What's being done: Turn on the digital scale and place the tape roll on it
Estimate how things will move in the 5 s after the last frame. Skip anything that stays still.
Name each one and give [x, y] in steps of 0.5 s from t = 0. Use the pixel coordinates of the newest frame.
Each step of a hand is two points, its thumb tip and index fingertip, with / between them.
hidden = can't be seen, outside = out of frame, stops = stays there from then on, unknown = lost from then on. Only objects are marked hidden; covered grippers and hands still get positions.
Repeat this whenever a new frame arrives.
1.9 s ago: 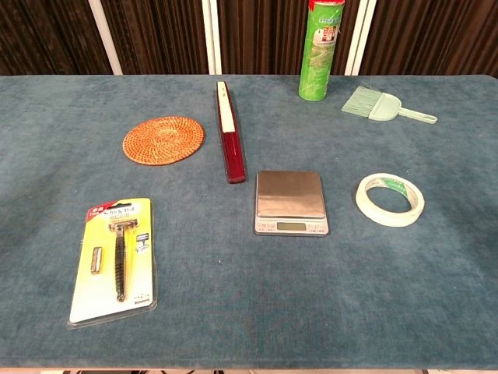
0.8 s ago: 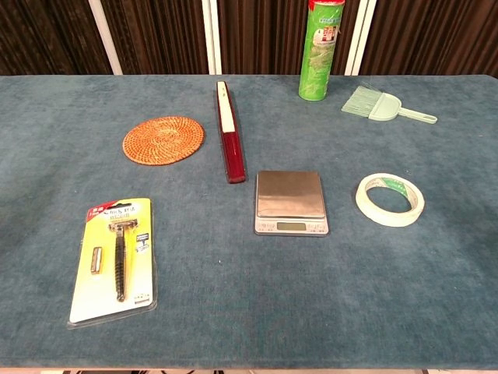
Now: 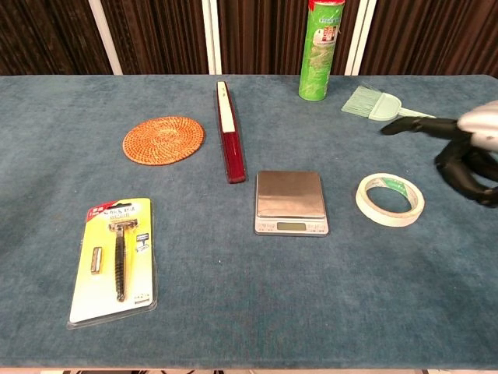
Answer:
five-fingered robot hand: [440, 161]/[381, 132] [358, 196]/[300, 175] [333, 213]/[276, 196] [323, 224]/[271, 209] [313, 233]/[261, 218] [309, 235]/[259, 220] [308, 237]/[257, 223] [309, 240]/[257, 225] [309, 241]/[259, 226] [307, 237]/[261, 225] [309, 209]/[264, 191]

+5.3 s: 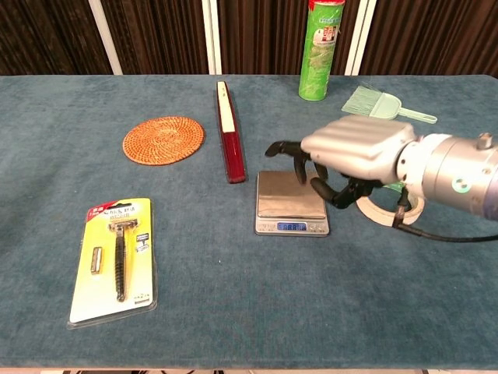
white tape roll: [390, 199] [390, 199] [390, 199] [390, 199] [390, 199] [380, 195] [332, 176] [291, 179] [286, 187] [291, 190] [293, 190]
five-fingered robot hand: [313, 182]/[267, 154] [361, 197]/[314, 144] [386, 212]/[338, 160] [393, 222]/[347, 170] [398, 227]/[352, 176] [389, 221]/[346, 175] [342, 201]/[299, 157] [301, 204]/[259, 160] [296, 211]/[249, 164] [306, 210]/[253, 154] [391, 191]/[330, 114]

